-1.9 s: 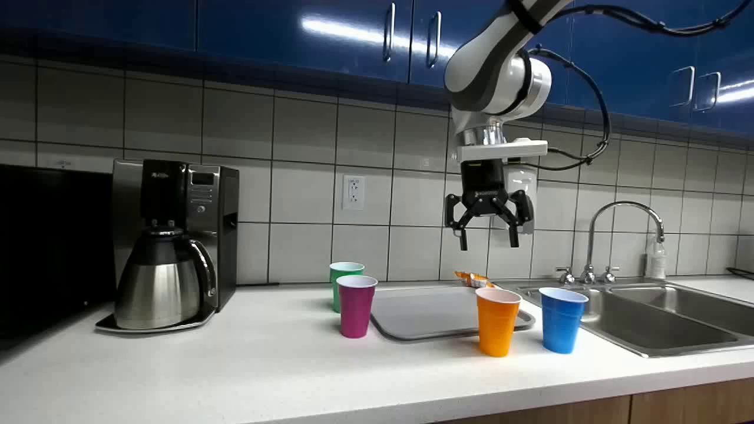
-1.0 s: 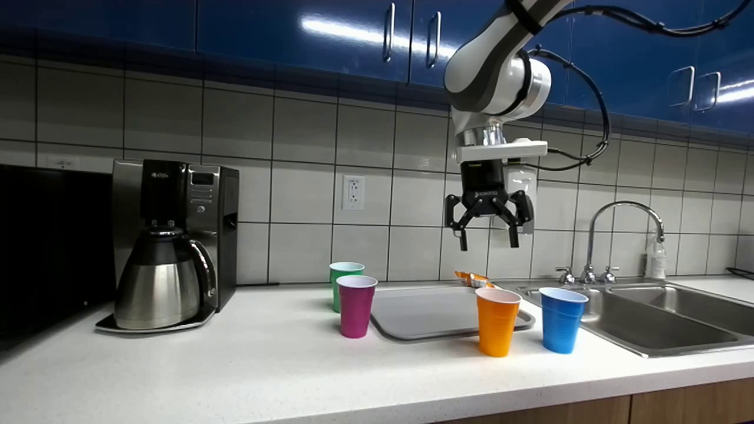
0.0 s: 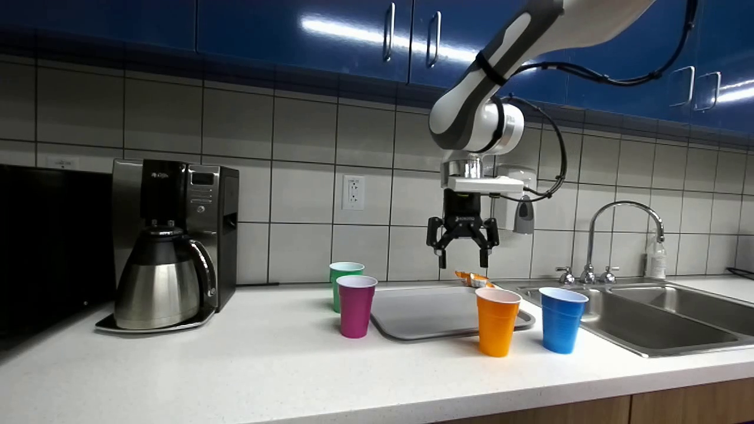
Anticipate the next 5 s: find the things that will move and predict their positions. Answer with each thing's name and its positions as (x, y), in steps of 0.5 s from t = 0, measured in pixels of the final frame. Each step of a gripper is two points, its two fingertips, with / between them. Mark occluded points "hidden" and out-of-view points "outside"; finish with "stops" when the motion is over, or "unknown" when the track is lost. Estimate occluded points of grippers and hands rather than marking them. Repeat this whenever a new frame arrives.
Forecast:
purple plastic cup: (356, 306) (356, 306) (356, 306) (356, 306) (356, 306) (356, 306) (356, 306) (354, 306) (353, 304) (357, 294) (373, 290)
gripper: (482, 267)/(445, 269) (454, 269)/(420, 270) (427, 266)/(394, 267) (408, 273)/(375, 273) (397, 281)/(364, 282) (389, 286)/(356, 287) (384, 293)/(354, 294) (375, 298)/(363, 299) (369, 299)/(368, 299) (371, 287)/(370, 287) (389, 280)/(388, 280)

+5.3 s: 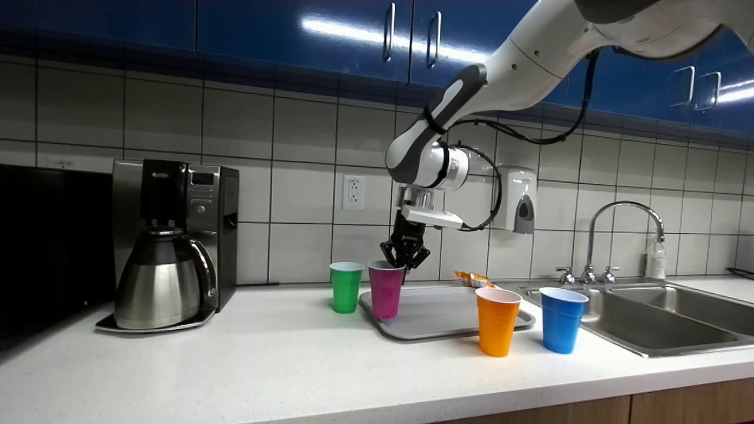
purple plastic cup: (385, 290) (396, 297) (403, 301) stops
gripper: (400, 284)/(399, 284) (410, 291)/(410, 291) (420, 296)/(415, 296) (432, 284)/(410, 284) (433, 264)/(405, 264) (418, 261)/(389, 260) (399, 268)/(370, 267) (386, 264)/(358, 262) (376, 267)/(347, 265) (376, 274)/(347, 273) (372, 278)/(352, 277)

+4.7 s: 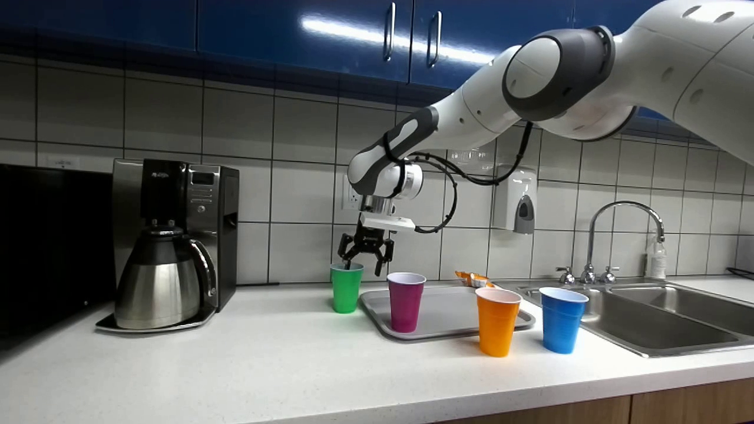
green plastic cup: (345, 287) (345, 287) (345, 285) (345, 275) (360, 268) (376, 271) (384, 282) (390, 285) stops
gripper: (376, 275)/(348, 274) (368, 279)/(356, 279) (361, 278)/(360, 278) (360, 268)/(359, 268) (373, 260)/(372, 260) (390, 264)/(389, 264) (398, 274)/(397, 274) (411, 278)/(398, 278) (423, 266)/(395, 266) (427, 256)/(398, 255) (441, 254)/(411, 254)

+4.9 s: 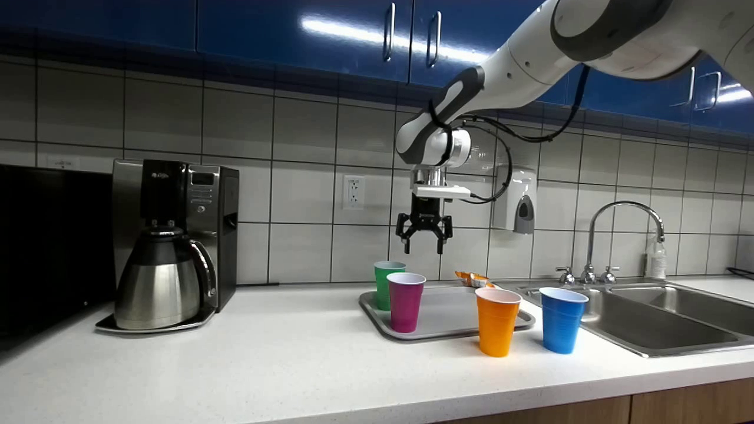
gripper: (439, 254)/(409, 254) (452, 253)/(423, 254) (464, 261)/(435, 263) (472, 261)/(443, 264) (482, 266)/(453, 270) (490, 272)/(461, 277) (496, 280)/(467, 286) (484, 285)/(455, 290) (483, 286)/(454, 292) (487, 290)/(458, 296) (491, 293)/(462, 299)

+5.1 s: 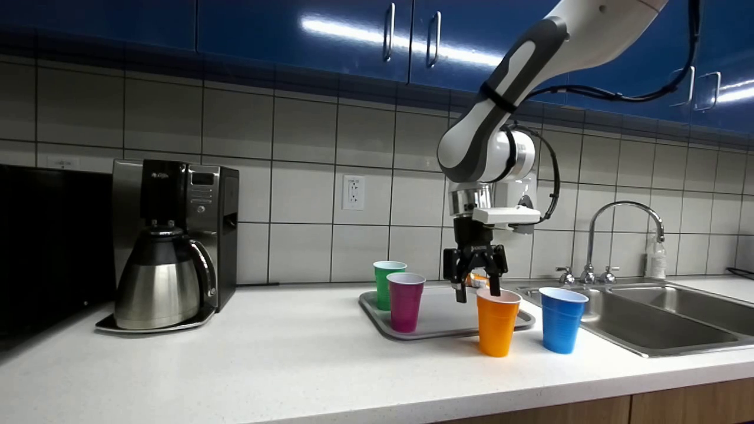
orange plastic cup: (497, 322) (497, 322) (498, 322) (496, 323) (489, 311) (478, 293) (470, 289) (467, 291) (467, 294) stops
gripper: (494, 295)/(464, 302) (497, 306)/(468, 313) (490, 315)/(476, 319) (483, 316)/(482, 317) (479, 304)/(477, 305) (466, 282)/(464, 282) (458, 280)/(456, 281) (455, 284)/(454, 284) (458, 287)/(456, 287) stops

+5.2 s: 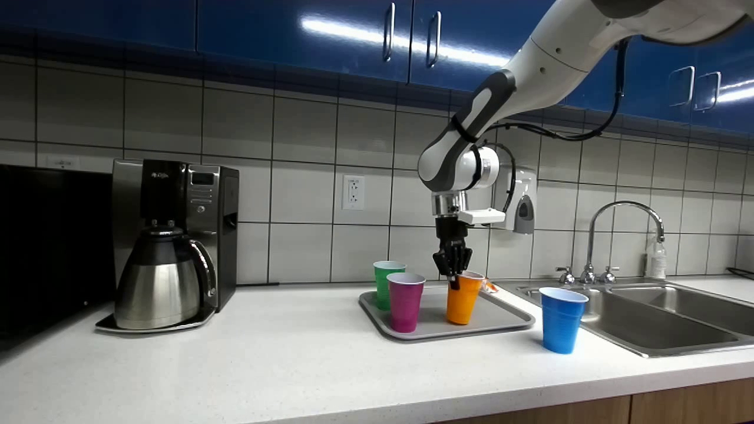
gripper: (457, 289)/(456, 290) (464, 287)/(454, 291) (469, 278)/(450, 285) (470, 260)/(449, 266) (480, 237)/(454, 242) (500, 238)/(468, 244) (518, 245)/(482, 250) (537, 251)/(500, 256) (551, 261)/(512, 266) (551, 273)/(514, 276) (551, 285)/(516, 290)

